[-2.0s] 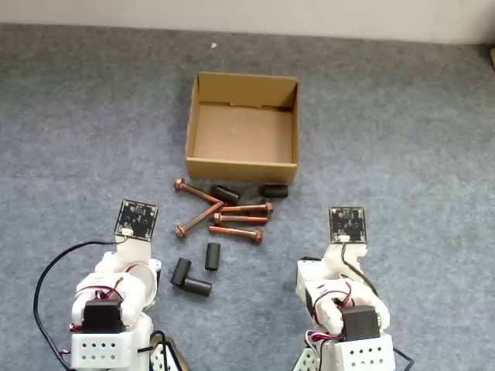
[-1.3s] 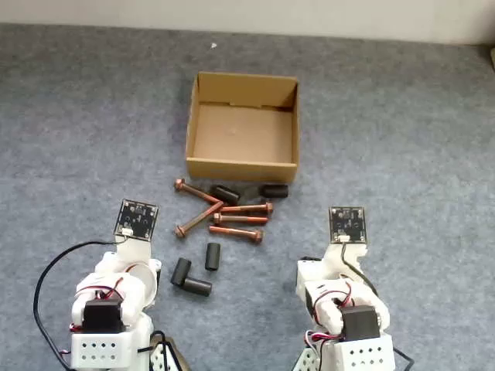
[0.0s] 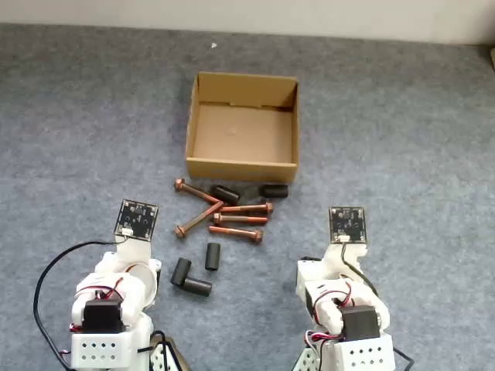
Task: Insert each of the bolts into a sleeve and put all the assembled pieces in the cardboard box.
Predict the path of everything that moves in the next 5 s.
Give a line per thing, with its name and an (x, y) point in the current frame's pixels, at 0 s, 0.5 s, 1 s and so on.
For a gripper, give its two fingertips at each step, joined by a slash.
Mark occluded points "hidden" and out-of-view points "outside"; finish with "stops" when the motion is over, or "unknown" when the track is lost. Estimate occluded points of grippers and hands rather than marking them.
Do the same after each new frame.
black sleeve: (213, 256) (213, 256) (213, 256) (213, 256) (213, 256) (213, 256) (213, 256) hidden hidden hidden (278, 230)
right gripper: (307, 259)/(317, 259) (307, 259)/(317, 259) (305, 242)/(316, 240) (303, 225)/(315, 222) (281, 219)/(297, 215) (236, 236)/(256, 233) (210, 249)/(231, 247) (204, 255)/(226, 253) (204, 256)/(222, 256) (224, 248)/(240, 247) (270, 233)/(288, 230)

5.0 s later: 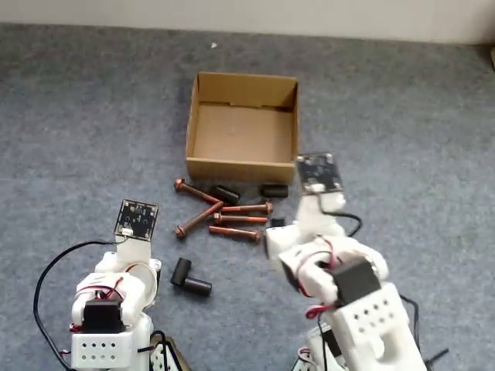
black sleeve: (278, 230) (306, 224) (309, 223) (323, 221) (337, 221) (351, 222) (357, 222) (357, 222) (357, 221) (347, 215) (289, 207)
copper bolt: (237, 233) (237, 233) (237, 233) (237, 233) (237, 233) (237, 233) hidden hidden hidden hidden (191, 181)
left gripper: (139, 267)/(148, 269) (134, 265)/(145, 267) (121, 214)/(145, 230) (166, 204)/(183, 226) (198, 208)/(209, 231) (226, 216)/(233, 238) (239, 222)/(243, 237) (239, 224)/(241, 235) (229, 222)/(232, 231) (197, 194)/(207, 204) (185, 167)/(205, 175)
right gripper: (270, 233)/(288, 230) (295, 223)/(315, 226) (299, 221)/(318, 226) (313, 217)/(332, 224) (327, 216)/(346, 225) (342, 216)/(360, 227) (347, 216)/(365, 227) (347, 216)/(365, 227) (348, 215)/(366, 226) (337, 211)/(355, 219) (277, 207)/(298, 206)

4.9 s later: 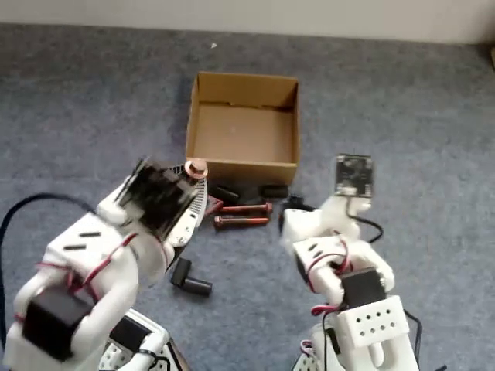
black sleeve: (295, 207) (264, 207) (233, 206) (213, 205) (212, 208) (212, 207) (211, 206) (210, 207) (209, 207) (222, 202) (227, 179)
copper bolt: (190, 180) (191, 183) (193, 185) (191, 182) (198, 183) (198, 186) (202, 189) (207, 197) (210, 209) (222, 202) (227, 179)
left gripper: (185, 166)/(205, 175) (184, 171)/(205, 177) (183, 175)/(205, 179) (180, 172)/(203, 175) (188, 172)/(210, 175) (187, 174)/(210, 177) (190, 177)/(213, 180) (195, 182)/(236, 195) (186, 181)/(222, 196) (160, 182)/(190, 188) (148, 199)/(173, 203)
right gripper: (283, 206)/(304, 206) (252, 208)/(273, 202) (221, 209)/(241, 198) (201, 211)/(221, 196) (198, 216)/(218, 199) (199, 215)/(219, 199) (200, 213)/(220, 197) (200, 213)/(220, 197) (200, 213)/(221, 197) (210, 207)/(232, 193) (216, 182)/(237, 172)

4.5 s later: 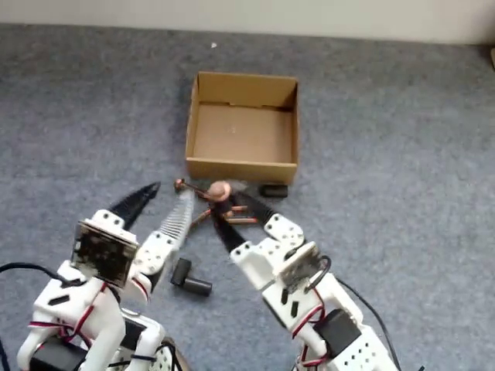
black sleeve: (222, 202) (227, 179) (232, 155) (237, 131) hidden (245, 152) stops
copper bolt: (222, 202) (227, 179) (232, 156) (237, 132) (247, 145) (244, 148) stops
left gripper: (160, 182)/(190, 188) (148, 199)/(173, 203) (136, 215)/(156, 218) (124, 232)/(139, 233) (124, 232)/(139, 233) (114, 234)/(130, 235) (102, 238)/(118, 237) stops
right gripper: (210, 207)/(232, 193) (216, 182)/(237, 172) (221, 157)/(241, 150) (226, 131)/(246, 128) (237, 121)/(260, 121) (248, 180)/(268, 175) (204, 260)/(218, 246) (193, 289)/(206, 271) (193, 294)/(204, 277) (193, 294)/(202, 279) (208, 282)/(217, 270)

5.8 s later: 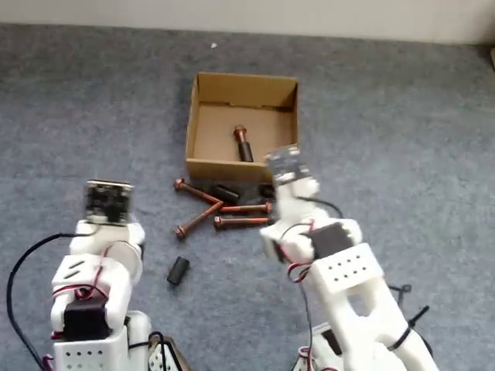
black sleeve: hidden (325, 216) (350, 216) (350, 216) (350, 216) (350, 216) (350, 216) (350, 216) (350, 216) (338, 203) (280, 195)
copper bolt: (247, 208) (247, 208) (247, 208) (247, 208) (247, 210) (247, 214) hidden hidden hidden hidden (177, 183)
copper bolt: (241, 221) (241, 221) (241, 221) (241, 221) (241, 221) (241, 223) (241, 225) (241, 227) (241, 230) stops
left gripper: (118, 233)/(135, 234) (160, 214)/(176, 227) (217, 198)/(227, 213) (242, 194)/(249, 210) (244, 199)/(251, 214) (244, 196)/(251, 212) (245, 205)/(251, 221) (251, 202)/(254, 213) (245, 199)/(249, 208) (209, 191)/(218, 200) (177, 175)/(195, 181)
right gripper: (268, 237)/(285, 233) (316, 216)/(334, 216) (340, 214)/(359, 218) (340, 214)/(359, 218) (340, 214)/(359, 218) (340, 214)/(359, 218) (340, 214)/(359, 218) (340, 214)/(359, 218) (340, 214)/(359, 218) (327, 203)/(347, 205) (270, 199)/(289, 195)

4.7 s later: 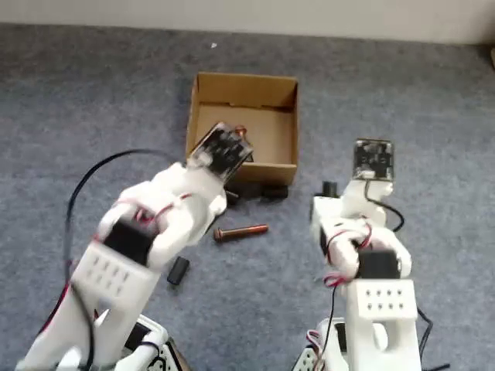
black sleeve: (329, 195) (253, 200) (210, 214) (202, 200) (199, 196) (199, 195) (196, 196) (198, 196) (203, 195) (219, 206) (253, 181)
copper bolt: hidden (172, 181) (152, 173) (165, 174) (172, 178) (177, 180) (183, 178) (194, 187) (207, 196) (221, 208) (254, 182)
left gripper: (189, 188)/(200, 197) (165, 170)/(186, 174) (139, 165)/(160, 163) (148, 165)/(170, 163) (152, 168)/(176, 168) (158, 170)/(182, 170) (168, 168)/(190, 169) (181, 171)/(208, 175) (172, 171)/(213, 185) (121, 182)/(141, 183) (118, 216)/(133, 216)
right gripper: (318, 196)/(339, 196) (243, 205)/(262, 198) (197, 219)/(218, 206) (190, 206)/(211, 191) (186, 202)/(207, 186) (187, 201)/(207, 185) (184, 203)/(203, 185) (189, 200)/(209, 184) (192, 198)/(212, 182) (207, 208)/(227, 193) (241, 184)/(265, 178)

